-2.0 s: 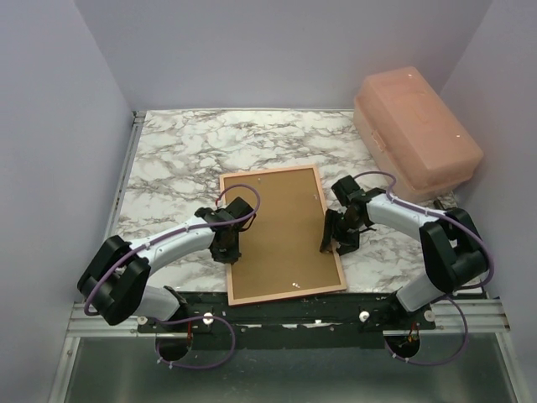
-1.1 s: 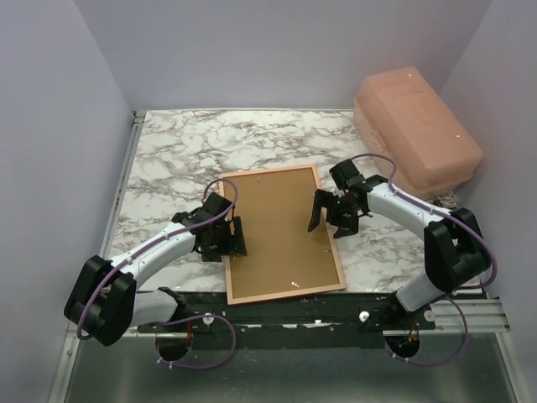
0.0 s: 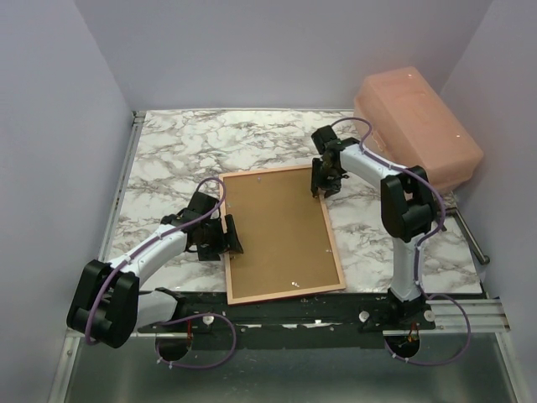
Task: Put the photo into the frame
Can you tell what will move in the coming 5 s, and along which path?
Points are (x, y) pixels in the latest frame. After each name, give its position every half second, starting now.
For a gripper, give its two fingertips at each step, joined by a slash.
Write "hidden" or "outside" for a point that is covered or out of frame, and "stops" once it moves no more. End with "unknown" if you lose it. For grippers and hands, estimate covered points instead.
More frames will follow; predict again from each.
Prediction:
pink picture frame with photo: (278, 232) (277, 231) (289, 236) (294, 243) stops
robot's left gripper: (221, 257)/(242, 250) (222, 256)/(243, 249) (236, 256)/(256, 250) (241, 264)/(262, 258) (237, 227)/(260, 219) (239, 210)/(258, 205) (238, 214)/(251, 211) (234, 214)/(252, 210) (237, 210)/(248, 207) (242, 209)/(244, 208) (230, 211)/(251, 206)
robot's right gripper: (316, 195)/(327, 196) (323, 194)/(323, 194) (338, 203)/(338, 203) (339, 210)/(348, 210) (338, 204)/(360, 209) (336, 208)/(357, 215) (335, 209)/(355, 216) (333, 210)/(354, 217) (333, 213)/(353, 220) stops

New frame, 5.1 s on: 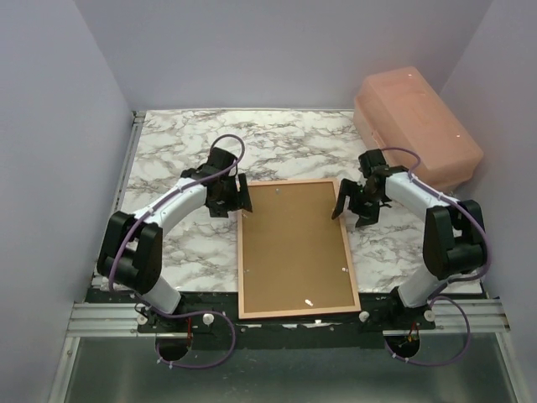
pink picture frame with photo: (294, 246) (294, 246) (287, 237) (280, 227) (277, 223) (276, 222) (276, 223) (279, 226) stops
robot's left gripper: (229, 215)/(251, 210) (240, 253)/(262, 247) (241, 262)/(262, 255) (256, 270)/(277, 262) (248, 261)/(268, 254) (238, 239)/(260, 234) (228, 235)/(251, 227) (206, 238)/(231, 226) (199, 251)/(225, 239) (205, 257)/(230, 246) (211, 268)/(236, 257)
robot's right gripper: (334, 217)/(356, 225) (327, 235)/(349, 244) (304, 200)/(327, 206) (276, 178)/(300, 183) (315, 198)/(342, 204) (330, 244)/(347, 249) (341, 237)/(341, 237) (348, 226)/(354, 227) (339, 230)/(361, 238) (329, 226)/(349, 234) (331, 222)/(354, 230)

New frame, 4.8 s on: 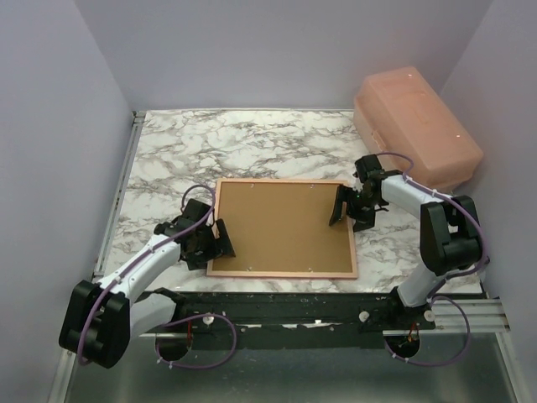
robot's left gripper: (209, 265)/(234, 254) (210, 270)/(236, 258) (209, 270)/(235, 258) (209, 271)/(236, 259) (208, 270)/(235, 259) (209, 270)/(235, 259) (216, 276)/(243, 270) (219, 285)/(248, 278) (216, 263)/(241, 251) (217, 247)/(240, 236) (217, 243)/(233, 236)
robot's right gripper: (330, 223)/(351, 230) (334, 213)/(358, 220) (340, 213)/(355, 217) (339, 216)/(355, 220) (349, 217)/(349, 217) (340, 214)/(358, 219) (338, 225)/(356, 232) (338, 227)/(360, 235) stops

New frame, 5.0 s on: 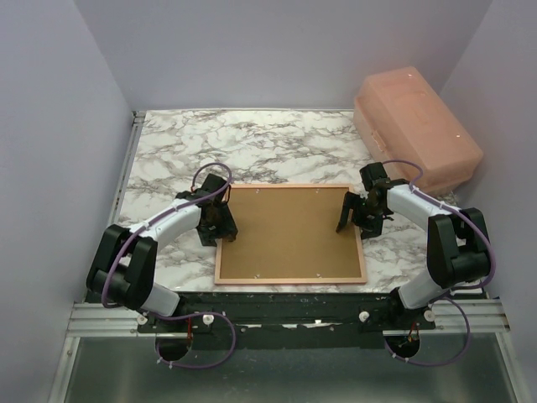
pink picture frame with photo: (289, 233) (289, 233) (288, 235) (286, 236) (286, 236) (286, 236) (285, 237) (284, 238) (283, 234) (278, 214) (278, 214)
robot's left gripper: (217, 243)/(233, 236) (218, 243)/(228, 239) (215, 246)/(225, 244) (207, 248)/(225, 245) (209, 247)/(227, 244) (217, 246)/(220, 245) (210, 246)/(228, 243) (209, 263)/(229, 259) (211, 263)/(231, 257) (204, 235)/(226, 229) (192, 218)/(221, 212)
robot's right gripper: (338, 230)/(359, 238) (337, 230)/(359, 238) (336, 230)/(358, 238) (335, 230)/(356, 238) (335, 230)/(356, 238) (335, 230)/(356, 238) (335, 229)/(357, 238) (334, 237)/(357, 248) (330, 233)/(353, 246) (325, 217)/(347, 229) (332, 239)/(355, 251)

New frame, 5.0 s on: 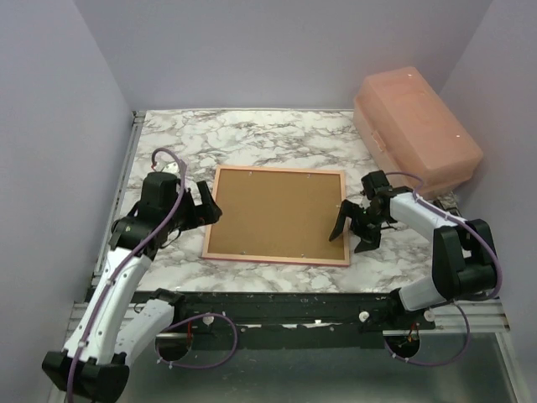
pink picture frame with photo: (278, 214) (278, 214) (281, 210) (281, 203) (278, 199) (275, 194) (267, 190) (260, 188) (257, 186) (257, 186) (254, 190)
robot's left gripper: (192, 218)/(221, 212) (227, 238)/(252, 240) (244, 234)/(272, 243) (260, 230)/(286, 250) (272, 224)/(289, 249) (273, 220)/(279, 231) (264, 210)/(267, 216) (250, 208)/(255, 214) (243, 212)/(248, 218) (243, 215)/(247, 222) (242, 216)/(247, 223)
robot's right gripper: (331, 238)/(355, 250) (335, 255)/(353, 265) (343, 258)/(345, 259) (349, 243)/(350, 243) (351, 234)/(352, 235) (349, 230)/(351, 231) (338, 192)/(362, 201) (348, 162)/(371, 154) (335, 210)/(347, 172) (323, 194)/(326, 157) (302, 201)/(297, 172)

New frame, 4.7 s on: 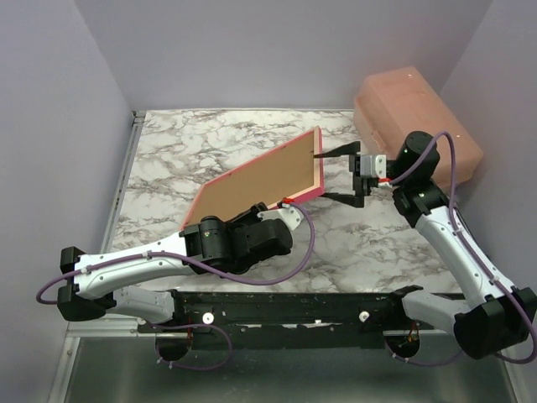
pink picture frame with photo: (257, 186) (252, 194) (247, 202) (242, 207) (243, 218) (255, 228) (267, 229) (273, 221) (276, 218) stops
robot's left gripper: (243, 216)/(247, 222) (241, 217)/(246, 224) (233, 209)/(242, 220) (226, 185)/(259, 211) (225, 179)/(262, 199) (229, 183)/(264, 192) (239, 225)/(269, 234) (234, 239)/(264, 246) (228, 244)/(258, 248) (201, 254)/(230, 245) (211, 255)/(220, 252)
robot's right gripper: (314, 194)/(313, 159) (301, 199)/(297, 177) (302, 199)/(300, 191) (308, 206)/(306, 197) (306, 198)/(304, 190) (303, 187)/(303, 184) (313, 181)/(316, 183) (314, 170)/(322, 173) (320, 161)/(341, 165) (336, 172)/(360, 180) (335, 233)/(355, 246)

